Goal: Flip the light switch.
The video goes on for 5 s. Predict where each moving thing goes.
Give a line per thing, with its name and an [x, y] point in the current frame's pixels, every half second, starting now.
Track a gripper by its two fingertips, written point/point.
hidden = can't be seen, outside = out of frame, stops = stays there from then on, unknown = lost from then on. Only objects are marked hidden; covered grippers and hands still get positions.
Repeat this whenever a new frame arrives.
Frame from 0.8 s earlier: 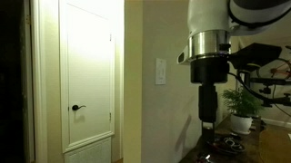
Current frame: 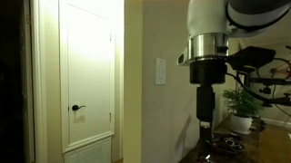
gripper: [207, 128]/[205, 139] [202, 122]/[195, 130] [201, 115]/[193, 122] [201, 115]/[193, 122] [192, 106]/[183, 110] [179, 94]/[172, 95] [168, 85]/[166, 85] [165, 80]/[164, 80] [165, 77]/[164, 77] [163, 75]/[162, 75] [163, 75]/[162, 75]

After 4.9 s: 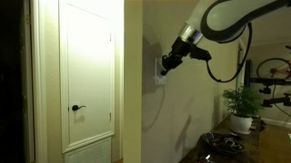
gripper: [163, 75]/[162, 75] [163, 75]/[163, 75] [166, 81]/[165, 81] [173, 91]/[172, 91] [173, 83]/[172, 83] [169, 80]/[168, 80] [164, 78]/[163, 78] [163, 78]/[163, 78] [169, 85]/[168, 85] [178, 94]/[177, 95] [187, 105]/[186, 105]

